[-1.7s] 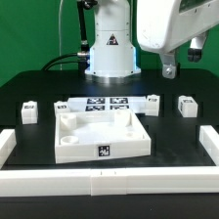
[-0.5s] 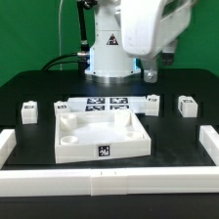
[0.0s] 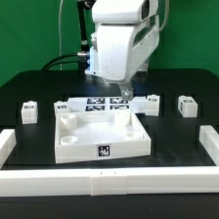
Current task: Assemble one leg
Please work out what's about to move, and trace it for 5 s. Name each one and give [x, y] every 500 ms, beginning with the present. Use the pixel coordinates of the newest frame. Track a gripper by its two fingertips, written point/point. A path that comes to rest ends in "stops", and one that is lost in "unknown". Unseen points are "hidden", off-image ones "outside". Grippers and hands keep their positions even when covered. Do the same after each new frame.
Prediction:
white square tabletop: [100, 135] [100, 135] [100, 135] [100, 135] [100, 135] [100, 135] [97, 136] [109, 140] [138, 145] [165, 149] [165, 149]
gripper: [130, 97]/[140, 82] [121, 102]/[125, 88] [108, 116]/[108, 102] [103, 117]/[102, 103] [96, 127]/[95, 112] [95, 124]/[95, 115] [95, 120]/[95, 119] [97, 121]/[97, 119] [140, 129]/[140, 127] [157, 132]/[156, 130] [158, 137]/[154, 126]

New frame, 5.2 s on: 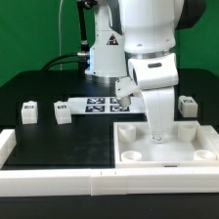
gripper: [158, 139]/[153, 124] [158, 139]/[153, 124] [151, 118]/[149, 105] [147, 116]/[151, 103] [139, 115]/[163, 104] [147, 108]/[177, 103] [175, 103]/[204, 99] [172, 102]/[200, 98] [172, 100]/[200, 97] [173, 97]/[200, 94] [173, 103]/[200, 100]

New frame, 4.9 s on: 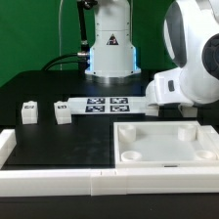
white table leg with tags: [188, 106] [188, 106] [188, 106] [187, 103] [189, 91] [191, 82] [190, 80] [195, 88] [200, 98] [209, 109] [217, 120]
gripper: [173, 102]/[201, 98] [172, 103]/[198, 101] [179, 103]/[191, 101] [178, 96]/[190, 95] [180, 79]/[193, 77] [181, 83]/[194, 81] [180, 86]/[195, 83] [180, 90]/[194, 88] [193, 108]/[209, 105] [195, 110]/[211, 106] [207, 129]/outside

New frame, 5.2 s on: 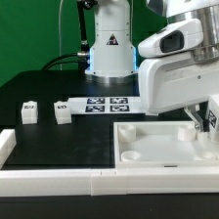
white table leg with tags: [217, 121] [211, 125] [206, 126] [207, 126] [208, 127] [207, 133] [210, 133] [209, 133] [207, 134] stops
gripper: [207, 130]/outside [201, 134]/outside [192, 136]/[210, 132] [193, 136]/[211, 132] [194, 138]/[211, 134] [194, 143]/[211, 140] [185, 145]/outside [181, 143]/outside [186, 129]/outside [188, 132]/outside [191, 137]/outside

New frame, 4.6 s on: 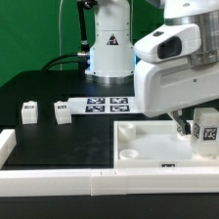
gripper: [189, 132]/outside [191, 137]/outside [197, 134]/[215, 129] [193, 133]/[213, 134] [197, 131]/[213, 136] [194, 127]/outside [194, 127]/outside [192, 136]/outside [190, 140]/outside [200, 137]/[217, 132] [196, 136]/[216, 136]

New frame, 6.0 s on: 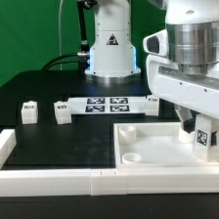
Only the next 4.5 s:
gripper: [192, 131]/[217, 142] [187, 132]/outside [183, 139]/outside [190, 138]/[213, 131] [194, 136]/[213, 133] [197, 134]/[217, 137] [200, 133]/[215, 139] [194, 131]/outside [186, 137]/outside [187, 140]/outside

